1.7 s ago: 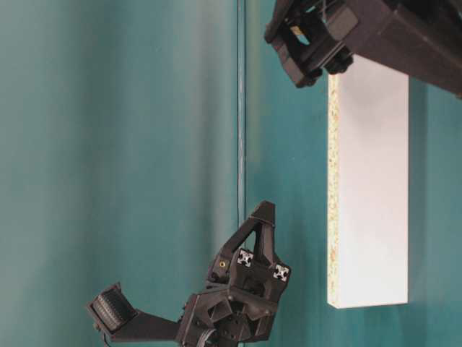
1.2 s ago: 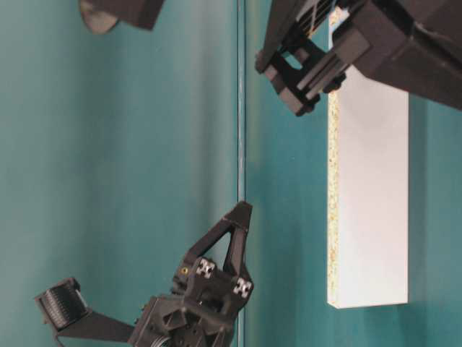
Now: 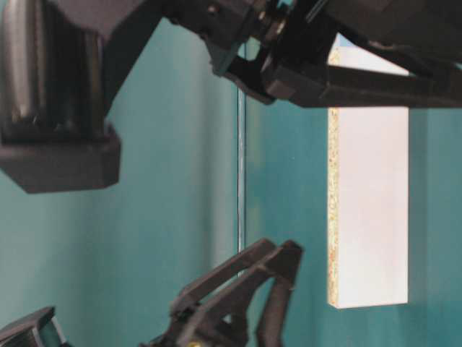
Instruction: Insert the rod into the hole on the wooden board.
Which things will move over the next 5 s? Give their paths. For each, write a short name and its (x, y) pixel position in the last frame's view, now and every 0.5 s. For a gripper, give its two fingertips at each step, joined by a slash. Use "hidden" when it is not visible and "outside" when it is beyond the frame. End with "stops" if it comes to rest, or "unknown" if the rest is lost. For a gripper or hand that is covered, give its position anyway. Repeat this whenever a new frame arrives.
left gripper: (296, 244)/(269, 241) (323, 235)/(291, 231) (350, 225)/(313, 222) (377, 215)/(335, 213) (377, 215)/(335, 213) (377, 215)/(335, 213) (378, 215)/(336, 214) (381, 216)/(339, 215) (386, 218)/(341, 216) (391, 219)/(344, 218) (393, 220)/(345, 218)

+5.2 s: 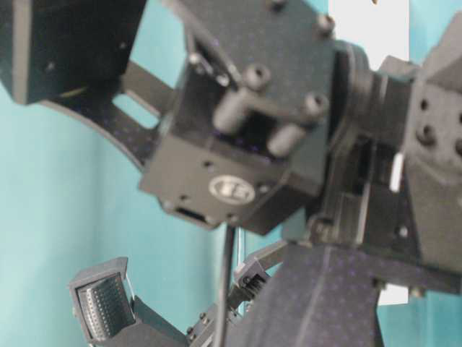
small wooden dowel rod: hidden hidden hidden (258, 263) (192, 179) (210, 87) (237, 24) (255, 14) (250, 20) (245, 26) (262, 38)
left gripper: (393, 220)/(345, 218) (394, 220)/(345, 219) (394, 220)/(346, 219) (408, 223)/(354, 221) (410, 205)/(357, 207) (398, 190)/(352, 195) (391, 187)/(348, 194) (390, 187)/(350, 193) (388, 187)/(356, 193) (387, 187)/(361, 192) (386, 187)/(363, 192)
right gripper: outside outside outside (254, 299)/(242, 297) (190, 210)/(179, 214) (207, 110)/(197, 121) (232, 42)/(221, 53) (248, 31)/(238, 42) (240, 34)/(231, 42) (233, 37)/(225, 42) (249, 47)/(240, 52)

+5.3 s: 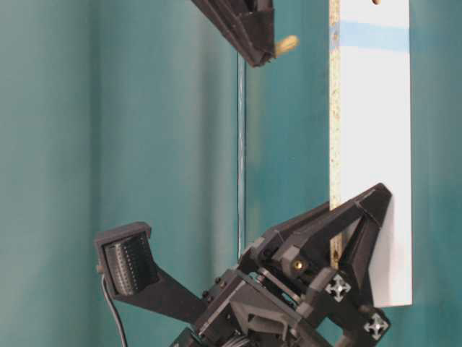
small wooden dowel rod: (282, 47) (309, 51) (309, 50) (318, 43) (324, 43) (325, 42) (324, 41) (329, 39) (334, 36) stops
right gripper: (269, 56)/(258, 62) (296, 60)/(286, 66) (297, 59)/(287, 65) (306, 51)/(296, 58) (313, 52)/(302, 58) (314, 52)/(303, 58) (313, 47)/(302, 53) (321, 43)/(309, 49) (330, 39)/(318, 46) (330, 39)/(318, 46) (317, 22)/(292, 39)

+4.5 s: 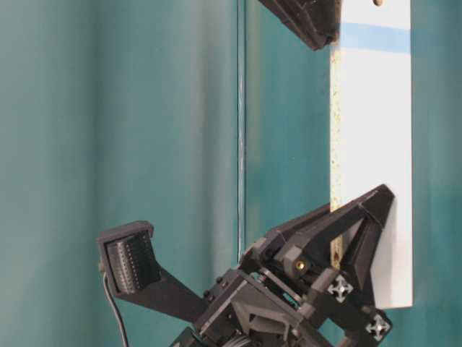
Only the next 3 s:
left gripper: (389, 189)/(365, 193) (390, 189)/(365, 193) (390, 190)/(364, 194) (405, 198)/(357, 198) (354, 220)/(311, 214) (313, 279)/(277, 262) (295, 313)/(262, 290)
right gripper: (331, 39)/(318, 46) (317, 22)/(292, 39) (290, 4)/(260, 29) (257, 0)/(232, 15) outside outside outside

